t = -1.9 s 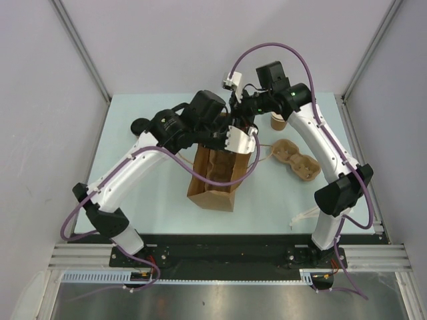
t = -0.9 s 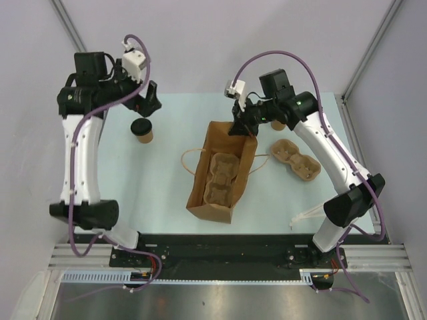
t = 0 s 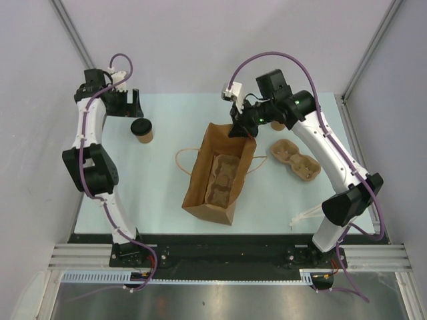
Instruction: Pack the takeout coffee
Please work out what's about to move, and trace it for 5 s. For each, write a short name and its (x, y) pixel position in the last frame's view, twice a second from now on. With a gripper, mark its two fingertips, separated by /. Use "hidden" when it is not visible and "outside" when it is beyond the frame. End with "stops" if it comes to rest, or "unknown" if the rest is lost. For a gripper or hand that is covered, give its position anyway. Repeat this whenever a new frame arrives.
brown paper bag: (219, 174) (219, 175) (219, 175) (219, 175) (219, 175) (220, 176) (221, 176) (220, 176) (217, 180) (210, 183) (209, 184)
coffee cup with black lid: (142, 130) (142, 130) (142, 130) (142, 130) (149, 122) (165, 99) (184, 82) (228, 147) (219, 153) (214, 159) (212, 164)
robot's left gripper: (124, 115)/(143, 116) (133, 122)/(152, 123) (131, 125)/(150, 127) (133, 124)/(151, 126) (135, 127)/(150, 126) (132, 106)/(148, 107) (174, 72)/(188, 95) (222, 137)/(229, 157) (214, 144)/(223, 163) (211, 146)/(219, 166) (213, 151)/(217, 172)
robot's right gripper: (229, 135)/(229, 135) (229, 136)/(229, 136) (230, 136)/(230, 136) (230, 135)/(230, 135) (230, 135)/(230, 135) (231, 137)/(231, 137) (231, 135)/(231, 135) (229, 134)/(229, 134) (229, 137)/(229, 137) (241, 150)/(241, 150) (238, 141)/(248, 132)

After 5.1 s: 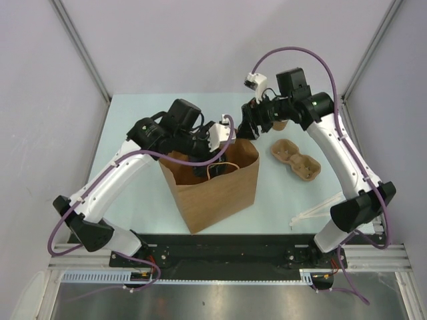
brown paper bag: (209, 185) (211, 185) (214, 169) (216, 170) (217, 169) (211, 169) (200, 173) (199, 175) stops
brown pulp cup carrier: hidden hidden (218, 180) (218, 178) (219, 175) (217, 173) (213, 177) (211, 179) stops
coffee cup with black lid: (211, 165) (209, 167) (199, 169) (198, 172) (197, 172) (197, 171) (200, 171) (204, 170) (209, 172) (211, 174) (213, 177)
robot's left gripper: (213, 152)/(217, 173) (212, 155)/(214, 177) (204, 156)/(208, 178) (203, 159)/(207, 181) (198, 162)/(203, 184) (198, 156)/(204, 178) (196, 163)/(202, 186) (198, 160)/(202, 183) (206, 170)/(204, 193) (209, 172)/(204, 193) (209, 168)/(203, 187)
robot's right gripper: (236, 136)/(246, 125) (216, 140)/(217, 133) (218, 127)/(218, 127) (216, 136)/(216, 135) (221, 143)/(221, 143) (220, 136)/(220, 136) (219, 147)/(219, 147) stops

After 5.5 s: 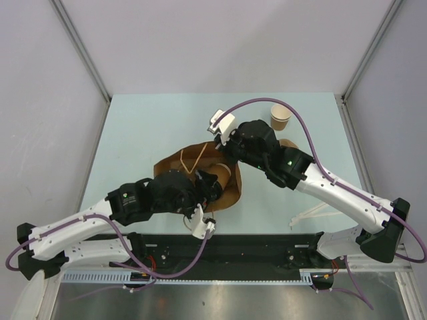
brown paper bag: (197, 177) (198, 183) (205, 184) (201, 185) (204, 179) (197, 184) (196, 190) (195, 192) (194, 187) (194, 182) (197, 171)
coffee cup with black lid: (215, 180) (212, 181) (206, 173) (201, 180) (198, 179) (195, 186) (194, 188) (193, 189) (193, 186) (195, 184) (197, 177)
robot's left gripper: (216, 180)/(206, 198) (214, 177)/(203, 196) (207, 170)/(199, 190) (201, 175)/(197, 196) (196, 167)/(196, 189) (194, 177)/(192, 198) (192, 179)/(191, 200) (188, 179)/(189, 200) (186, 174)/(189, 195) (190, 171)/(191, 191) (193, 167)/(195, 187)
robot's right gripper: (216, 144)/(216, 144) (212, 149)/(212, 149) (214, 152)/(214, 152) (218, 146)/(218, 146) (223, 147)/(223, 147) (219, 156)/(226, 145) (213, 164)/(213, 164) (210, 167)/(210, 167) (211, 165)/(211, 165) (212, 161)/(212, 161) (217, 152)/(217, 152)

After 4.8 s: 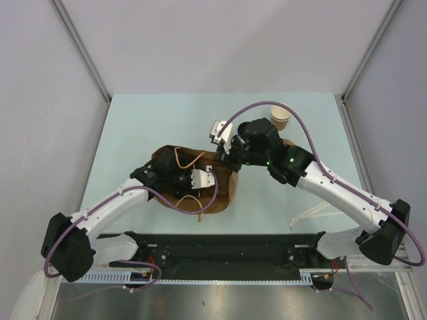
brown paper bag: (194, 179) (201, 161) (204, 153) (205, 152) (205, 152) (204, 151) (204, 152) stops
coffee cup with black lid: (195, 183) (199, 171) hidden hidden hidden hidden hidden hidden hidden hidden hidden
robot's left gripper: (190, 171)/(192, 191) (195, 164)/(197, 183) (197, 161)/(199, 178) (198, 161)/(201, 178) (197, 159)/(201, 179) (198, 152)/(202, 173) (196, 149)/(201, 170) (196, 144)/(201, 166) (196, 136)/(202, 160) (193, 120)/(202, 146) (175, 101)/(193, 123)
robot's right gripper: (213, 158)/(213, 158) (219, 145)/(219, 145) (221, 137)/(221, 137) (222, 135)/(222, 135) (223, 135)/(223, 135) (223, 134)/(223, 134) (224, 133)/(224, 133) (223, 134)/(223, 134) (223, 134)/(223, 134) (223, 134)/(223, 134) (221, 134)/(224, 130)

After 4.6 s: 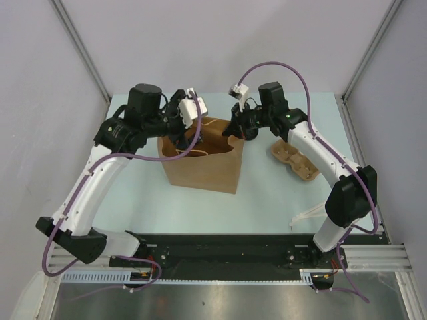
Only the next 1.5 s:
robot's left gripper: (191, 114)/(202, 140) (168, 94)/(188, 114) (142, 80)/(166, 91) (123, 103)/(145, 105)
robot's right gripper: (223, 134)/(223, 134) (220, 133)/(225, 126) (218, 125)/(228, 109) (269, 106)/(288, 97)

